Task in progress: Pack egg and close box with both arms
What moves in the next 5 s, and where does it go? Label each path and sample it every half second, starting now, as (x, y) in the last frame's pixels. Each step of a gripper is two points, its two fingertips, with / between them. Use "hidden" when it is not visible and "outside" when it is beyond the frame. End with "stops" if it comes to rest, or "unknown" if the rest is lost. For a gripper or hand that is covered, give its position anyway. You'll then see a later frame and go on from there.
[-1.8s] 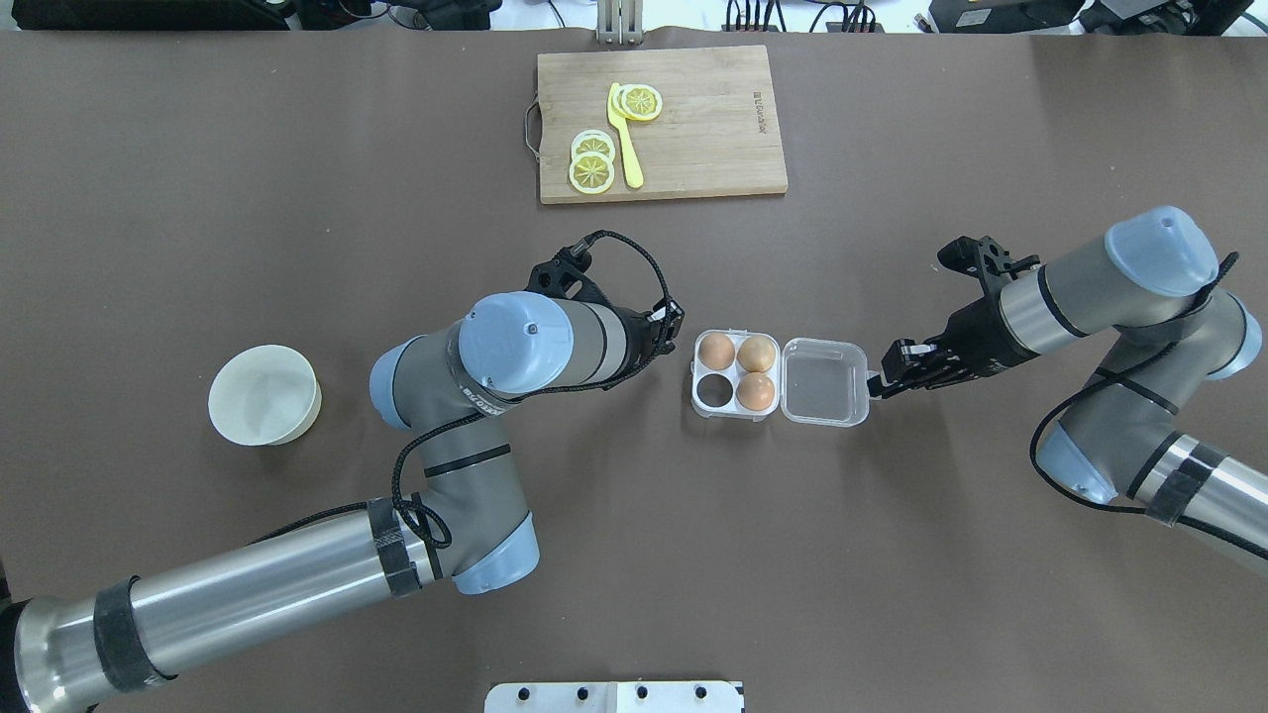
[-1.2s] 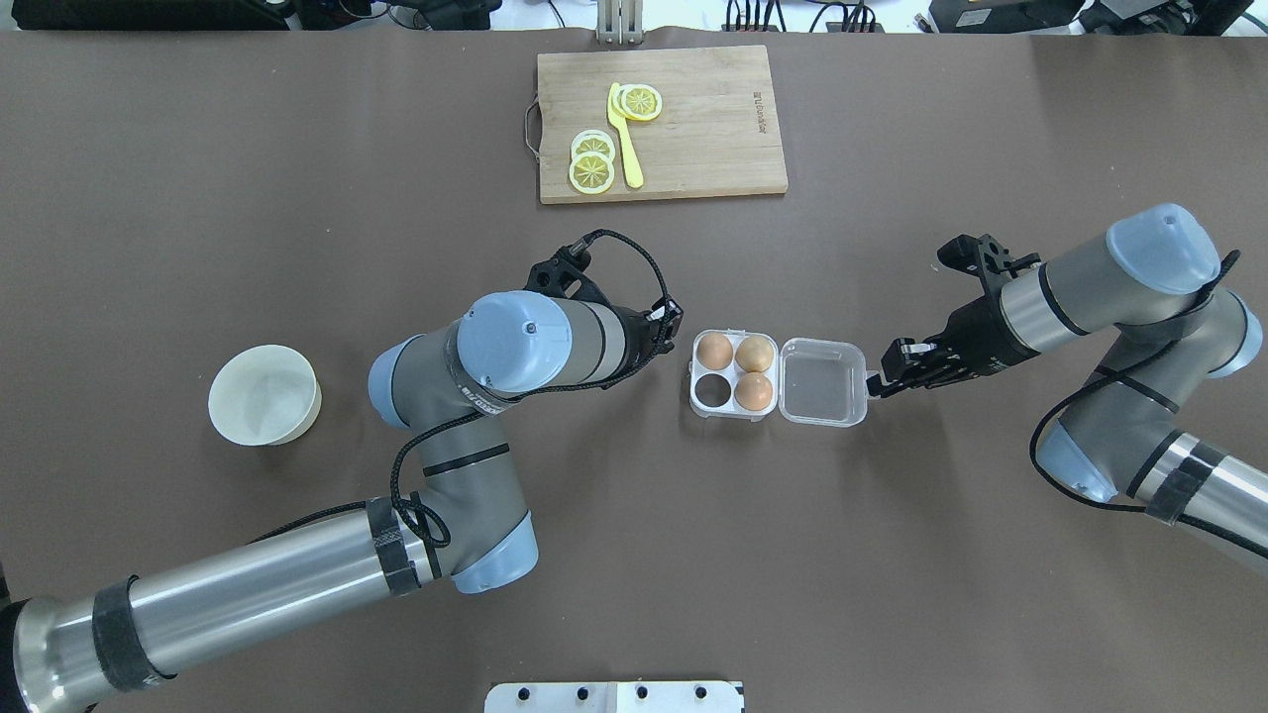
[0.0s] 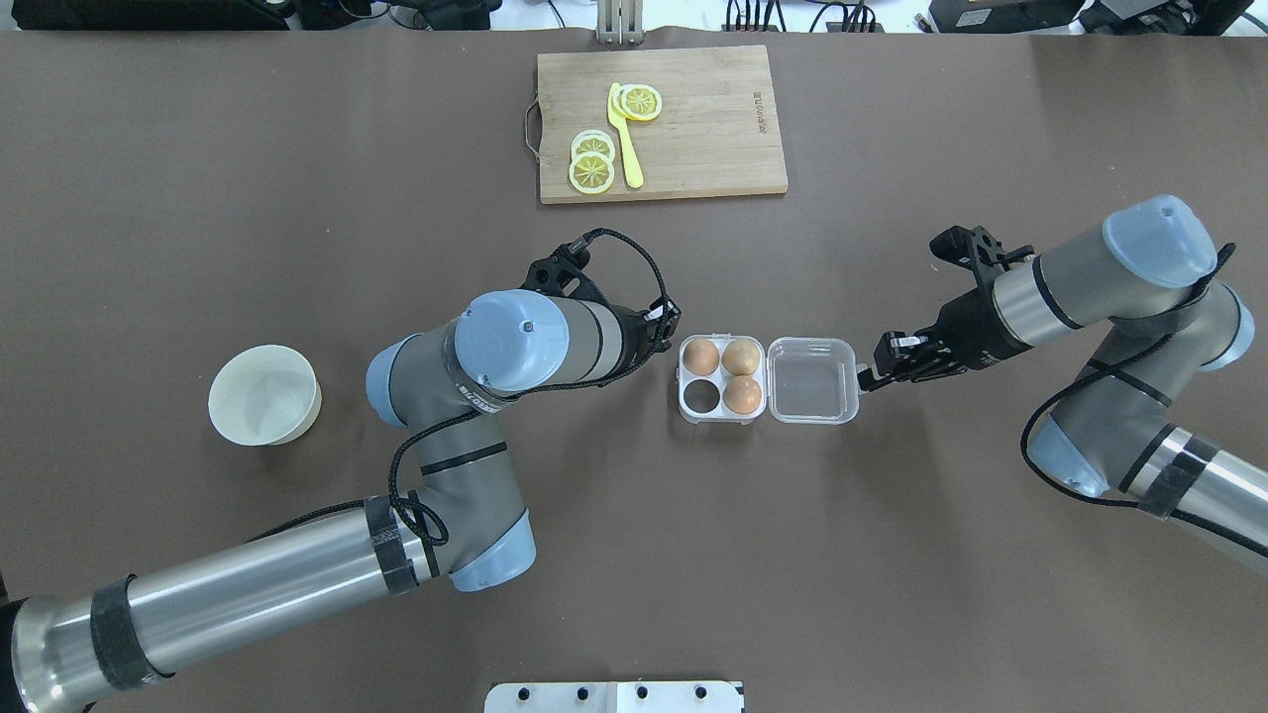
robot's left gripper: (667, 344)/(667, 344) (664, 342)/(664, 342) (639, 335)/(639, 335) (647, 344)/(647, 344) (656, 357)/(656, 357) (664, 367)/(664, 367) (670, 369)/(670, 369) stops
robot's right gripper: (862, 383)/(863, 383) (854, 377)/(855, 377) (855, 374)/(856, 374) (855, 369)/(856, 370) (854, 368)/(855, 368) (849, 365)/(849, 365) (843, 361)/(844, 361) (823, 352)/(824, 352) (815, 348)/(816, 348) (809, 346)/(810, 346) (790, 342)/(791, 342)

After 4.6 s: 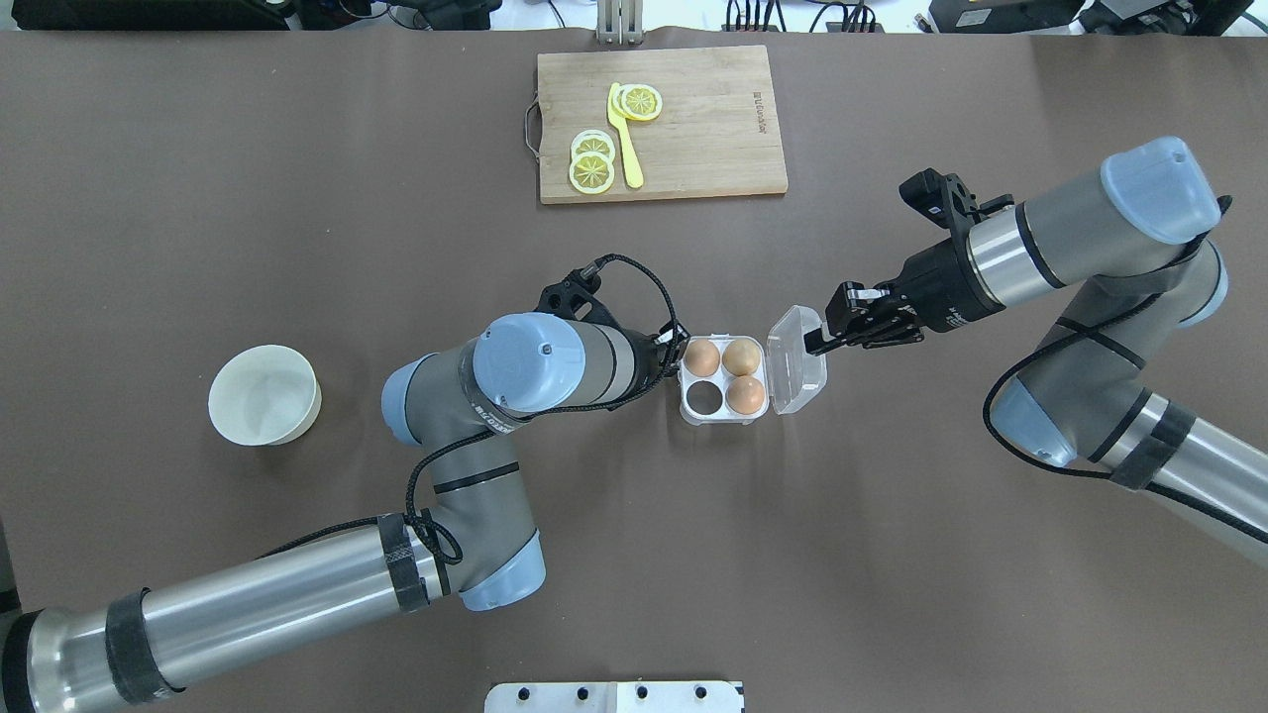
robot's right gripper: (807, 345)/(807, 345) (788, 342)/(789, 342) (784, 340)/(785, 341) (784, 341)/(785, 341) (783, 341)/(784, 342) (772, 349)/(773, 350) (765, 355)/(766, 355) (751, 357)/(752, 357) (737, 364)/(741, 366) (724, 361)/(751, 370) (712, 360)/(744, 370)

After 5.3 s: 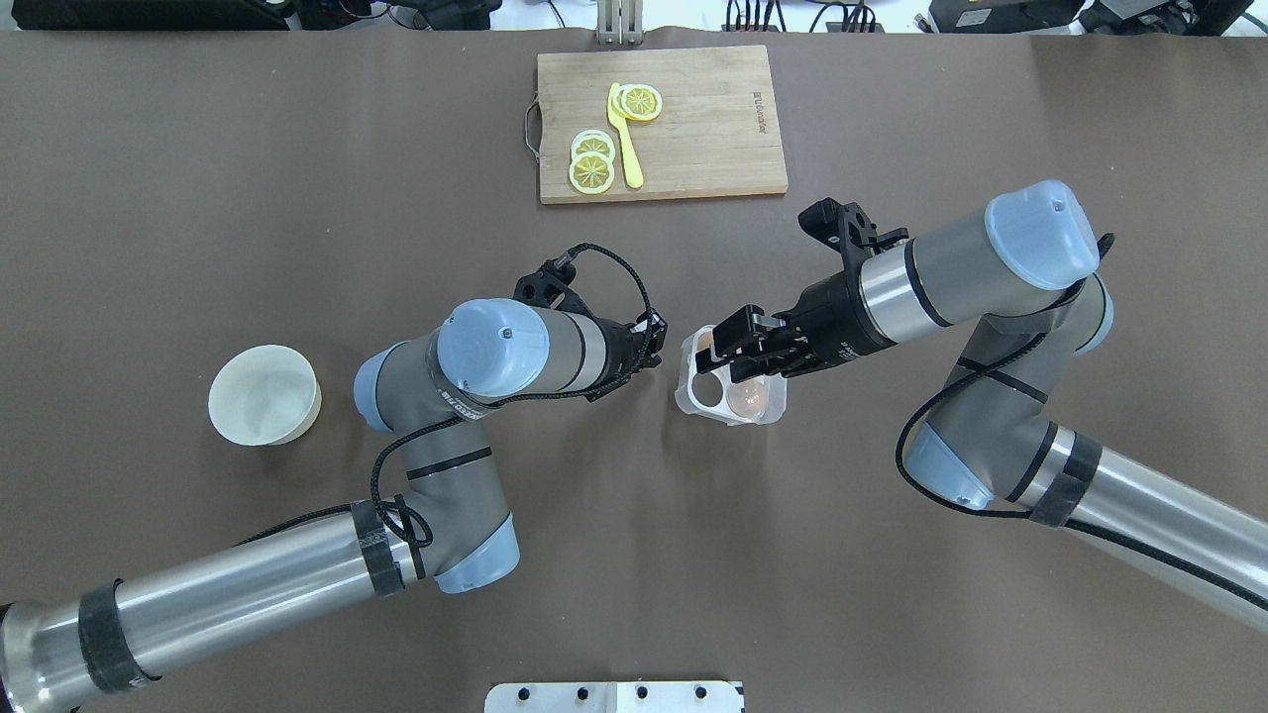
clear plastic egg box: (731, 378) (717, 383) (707, 388) hidden hidden (705, 388) stops
robot's left gripper: (657, 360)/(657, 360) (605, 345)/(605, 345) (538, 326)/(538, 326) (531, 319)/(531, 319) (520, 292)/(520, 292) (425, 229)/(462, 181) (274, 180)/(323, 129) (59, 163)/(120, 130) outside outside outside
robot's right gripper: (699, 364)/(731, 374) (669, 378)/(702, 387) (601, 410)/(641, 419) (565, 417)/(618, 427) (554, 411)/(619, 427) (580, 382)/(652, 402) (703, 321)/(772, 345) (900, 270)/(972, 272) (1096, 256)/(1171, 236) outside outside

